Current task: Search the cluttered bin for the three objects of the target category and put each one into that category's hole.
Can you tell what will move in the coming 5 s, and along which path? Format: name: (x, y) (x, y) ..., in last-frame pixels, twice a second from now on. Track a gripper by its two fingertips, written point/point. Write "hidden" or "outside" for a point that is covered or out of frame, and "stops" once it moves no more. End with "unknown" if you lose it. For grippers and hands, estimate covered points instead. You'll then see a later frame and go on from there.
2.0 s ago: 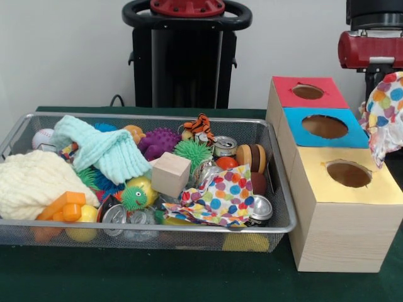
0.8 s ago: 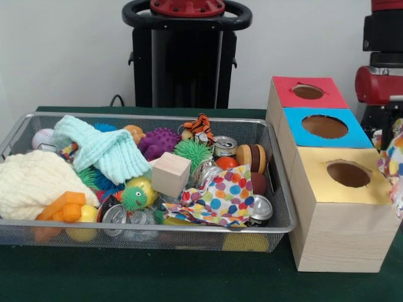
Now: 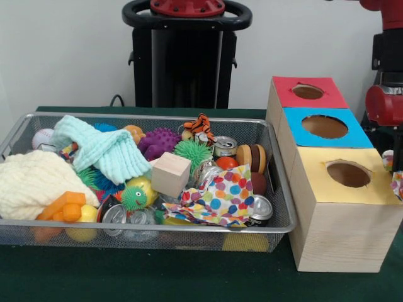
crumpled polka-dot paper: (402, 181) (402, 180) (390, 178) (368, 182) (352, 183) (353, 180) (345, 169) (346, 168) (350, 168) (352, 169) (359, 170)
gripper: (400, 172)/(400, 172) (387, 171)/(387, 171) (376, 166)/(376, 166) (350, 171)/(350, 171) (333, 173)/(333, 173) (335, 170)/(335, 170) (331, 165)/(331, 165) (332, 165)/(332, 165) (339, 169)/(339, 169) (342, 177)/(342, 177) (349, 185)/(339, 186)

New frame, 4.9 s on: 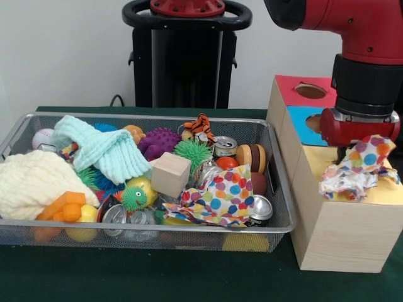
crumpled polka-dot paper: (359, 170) (361, 171) (361, 171) (361, 170) (361, 168) (359, 168) (360, 165) (360, 165) (359, 170) (393, 172) (402, 169)
gripper: (347, 184)/(342, 184) (352, 186)/(334, 186) (352, 186)/(334, 186) (352, 184)/(334, 184) (353, 182)/(335, 182) (352, 175)/(334, 175) (354, 172)/(335, 171) (354, 171)/(335, 171) (353, 170)/(341, 170) (379, 156)/(379, 156) outside

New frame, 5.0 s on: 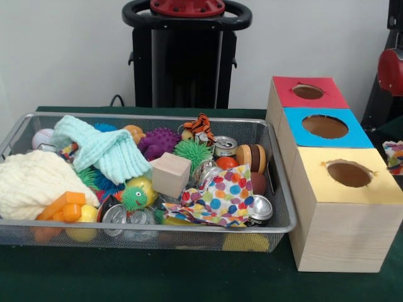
crumpled polka-dot paper: (402, 169) (402, 167) (402, 166) (402, 162) (396, 148) (378, 142) (375, 154) (371, 164) (372, 164) (373, 160) (373, 157)
gripper: outside outside outside outside (386, 126)/(386, 126) (364, 122)/(364, 122) (363, 133)/(363, 133) (355, 145)/(355, 145) (357, 146)/(357, 146) (358, 142)/(358, 142) (358, 139)/(358, 139)

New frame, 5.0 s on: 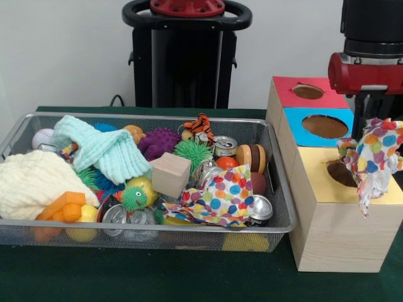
crumpled polka-dot paper: (373, 157) (372, 157) (356, 162) (332, 165) (342, 164) (358, 160) (354, 168) (346, 175) (344, 179) stops
gripper: (358, 138)/(358, 138) (356, 139)/(356, 139) (336, 142)/(336, 142) (318, 145)/(318, 145) (328, 143)/(328, 143) (346, 141)/(346, 141) (358, 141)/(334, 141) (359, 141)/(333, 141) (363, 133)/(336, 133) (368, 109)/(348, 109) (368, 100)/(368, 100)

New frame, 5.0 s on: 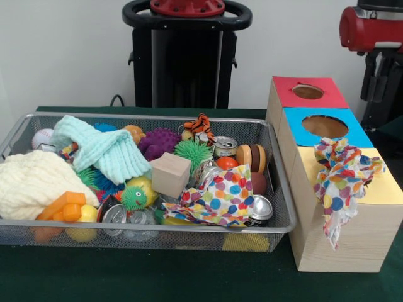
crumpled polka-dot paper: (344, 179) (344, 179) (344, 179) (344, 179) (344, 179) (343, 180) (340, 182) (340, 181) (346, 179) (355, 176) (361, 175)
gripper: (366, 100)/(366, 100) (371, 103)/(371, 103) (363, 120)/(363, 120) (360, 125)/(360, 125) (356, 128)/(356, 128) (345, 142)/(345, 142) (335, 157)/(335, 157) (332, 164)/(332, 164) (339, 171)/(339, 171) (346, 179)/(346, 179) (349, 182)/(349, 182)

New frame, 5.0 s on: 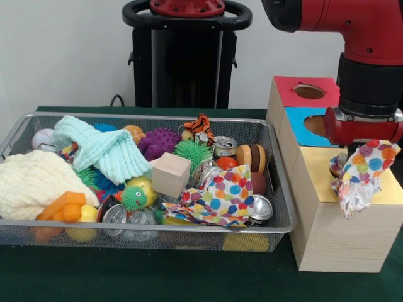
crumpled polka-dot paper: (361, 175) (360, 175) (360, 179) (358, 179) (357, 178) (360, 178) (368, 172) stops
gripper: (349, 182)/(349, 182) (346, 186)/(346, 186) (334, 195)/(334, 195) (324, 197)/(324, 197) (322, 194)/(322, 194) (332, 162)/(332, 162) (350, 127)/(350, 127) (360, 118)/(360, 118) (364, 118)/(364, 118) (360, 127)/(360, 127) (355, 142)/(355, 142)

